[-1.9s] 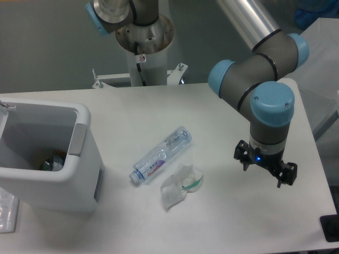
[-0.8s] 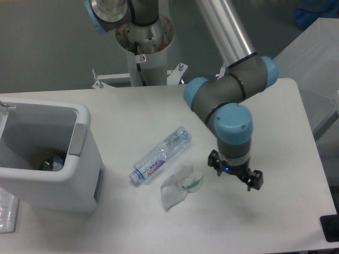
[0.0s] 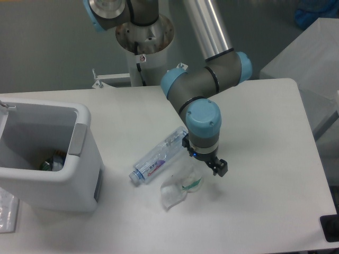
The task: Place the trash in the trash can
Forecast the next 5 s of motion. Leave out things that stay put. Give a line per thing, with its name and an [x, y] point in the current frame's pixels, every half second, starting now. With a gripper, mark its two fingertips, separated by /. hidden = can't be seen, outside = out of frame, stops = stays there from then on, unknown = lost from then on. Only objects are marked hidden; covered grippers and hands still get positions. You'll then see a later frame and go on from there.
crumpled white wrapper with green stripe: [181, 186] [181, 186] [181, 196] [183, 199] [176, 194] [137, 176] [87, 148] [39, 124] [34, 139] hidden hidden
gripper: [216, 170]/[195, 153] [196, 180]/[176, 163] [178, 180]/[178, 180] [181, 184]/[181, 184] [173, 177]/[173, 177] [135, 151]/[135, 151] [83, 127]/[83, 127] [40, 101]/[40, 101] [45, 122]/[14, 93] [87, 126]/[50, 97] [160, 143]/[124, 124]

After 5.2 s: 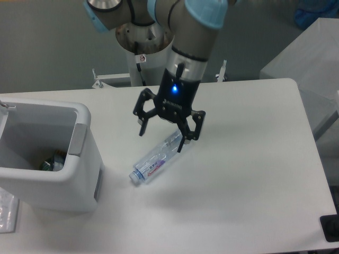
clear plastic water bottle: [162, 155] [162, 155] [162, 155] [162, 155] [161, 155] [158, 154] [160, 152] [165, 150] [147, 151] [112, 154] [71, 149]
gripper: [179, 149]/[145, 135] [168, 165]/[140, 150] [156, 171]/[132, 155] [155, 174]/[133, 158] [156, 177]/[134, 161] [152, 174]/[139, 166] [154, 172]/[141, 164] [163, 168]/[147, 159] [167, 167]/[147, 158] [130, 159]/[99, 144] [104, 146]/[72, 128]

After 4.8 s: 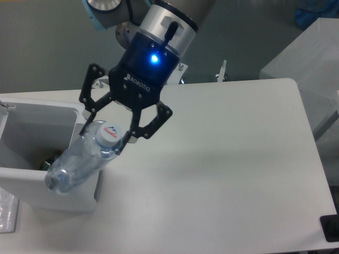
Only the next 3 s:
clear plastic water bottle: [83, 158] [55, 138] hidden hidden hidden hidden hidden
gripper: [117, 150]/[84, 132] [76, 142]/[45, 123] [57, 130]/[27, 108] [69, 132]/[33, 103] [120, 133]/[81, 110] [206, 127]/[165, 118] [247, 136]/[213, 121]

